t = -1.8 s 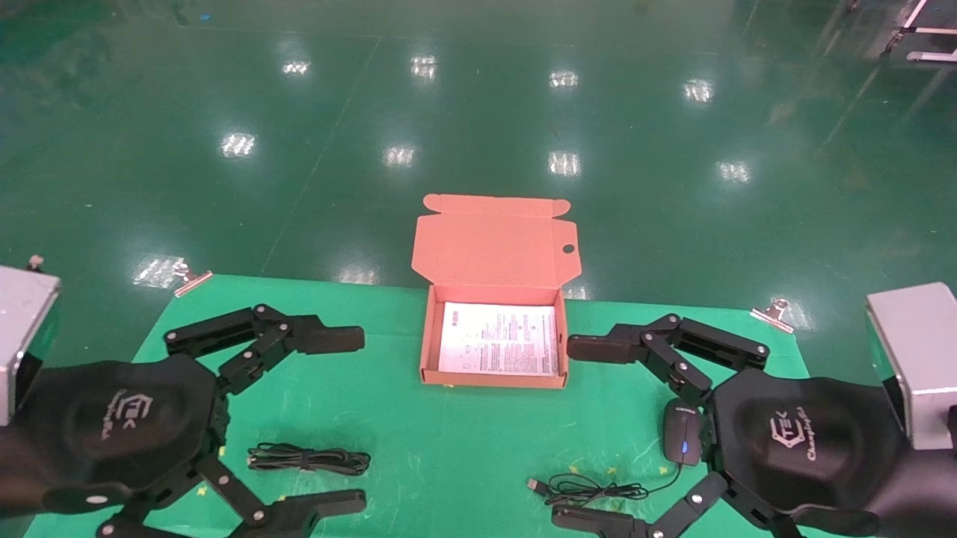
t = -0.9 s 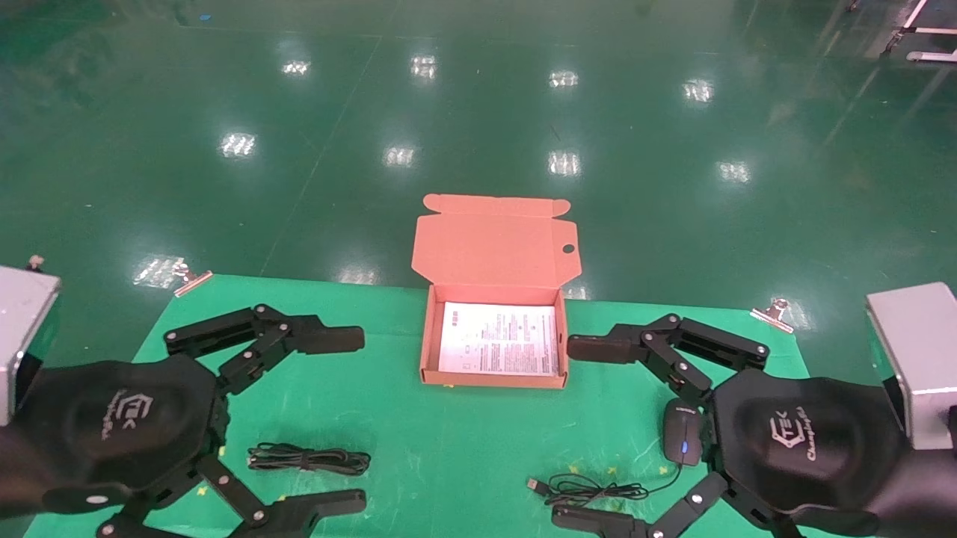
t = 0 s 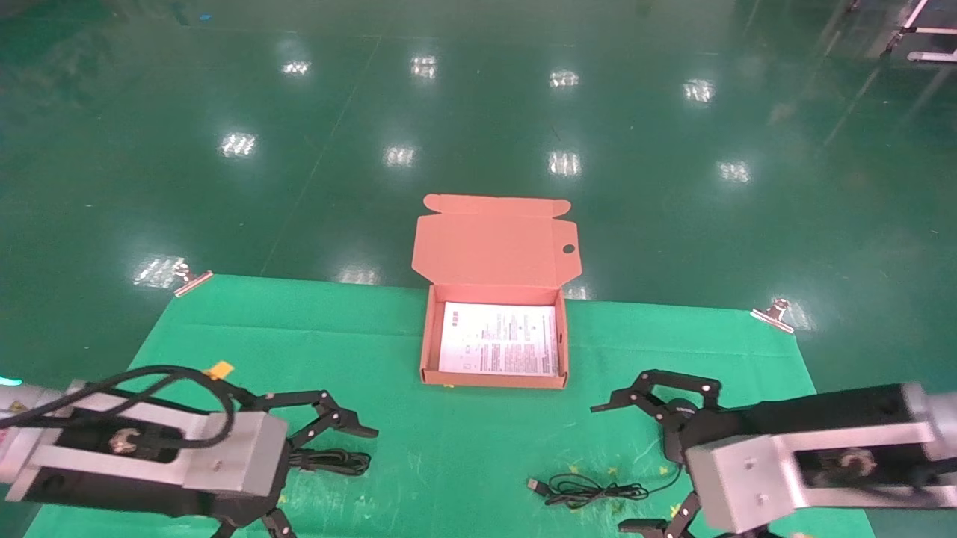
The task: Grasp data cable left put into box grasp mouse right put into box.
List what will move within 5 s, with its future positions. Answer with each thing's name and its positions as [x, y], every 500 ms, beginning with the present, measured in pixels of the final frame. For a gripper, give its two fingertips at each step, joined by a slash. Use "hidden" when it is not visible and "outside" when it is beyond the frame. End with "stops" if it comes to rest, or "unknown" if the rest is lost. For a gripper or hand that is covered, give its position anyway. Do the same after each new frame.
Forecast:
bundled black data cable: [308, 459] [308, 459] [308, 459] [308, 459] [308, 458] [309, 457] [309, 456] [311, 447] [289, 421] [311, 250] [371, 157]
black wired mouse: [682, 433] [682, 433] [682, 433] [682, 433] [682, 433] [682, 433] [682, 433] [682, 433] [662, 407] [603, 250] [538, 179]
robot's left gripper: outside/[373, 454] [328, 531]/[358, 455] [313, 514]/[341, 449] [315, 504]/[327, 442] [308, 486]/[314, 429] [306, 480]/[312, 429] [311, 471]/[315, 440] [313, 462]/[315, 449] [301, 433]/[302, 426] [318, 282]/[318, 274] [369, 177]/[369, 169]
robot's right gripper: [627, 524]/[603, 433] [672, 520]/[635, 452] [672, 527]/[637, 466] [647, 523]/[621, 463] [632, 512]/[610, 455] [628, 506]/[609, 457] [621, 495]/[611, 468] [617, 486]/[613, 476] [628, 433]/[627, 429] [615, 209]/[616, 205] [533, 92]/[533, 87]

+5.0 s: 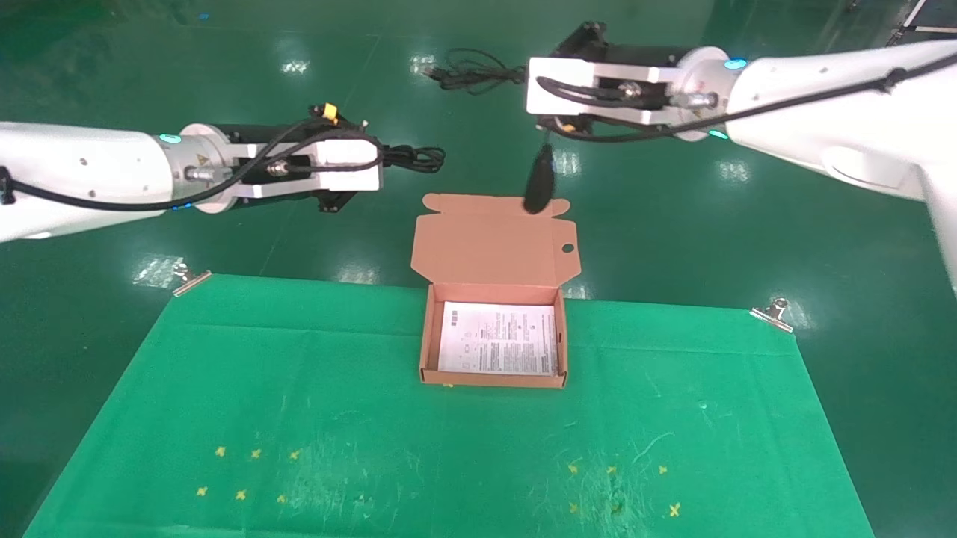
bundled black data cable: [371, 157] [344, 196] [317, 235] [295, 260] [280, 265] [277, 271] [324, 283] [370, 295] [454, 311] [494, 320] [502, 324]
black wired mouse: [538, 179] [529, 210] [520, 240] [505, 275] [481, 317] [464, 350] [474, 353] [484, 357] stops
robot's left gripper: [369, 177]/[369, 169] [367, 180]/[367, 172] [330, 241]/[330, 234] [279, 276]/[279, 269] [267, 280]/[267, 273] [266, 280]/[267, 273] [294, 288]/[294, 281] [371, 299]/[371, 293] [442, 311]/[443, 305] [484, 321]/[485, 315] [493, 318]/[495, 310]
robot's right gripper: [533, 92]/[533, 87] [509, 99]/[509, 94] [492, 162]/[492, 157] [469, 228]/[469, 224] [449, 280]/[450, 276] [494, 317]/[494, 313] [506, 318]/[508, 312] [559, 296]/[564, 278] [630, 293]/[642, 255] [674, 307]/[692, 253] [678, 312]/[698, 253]

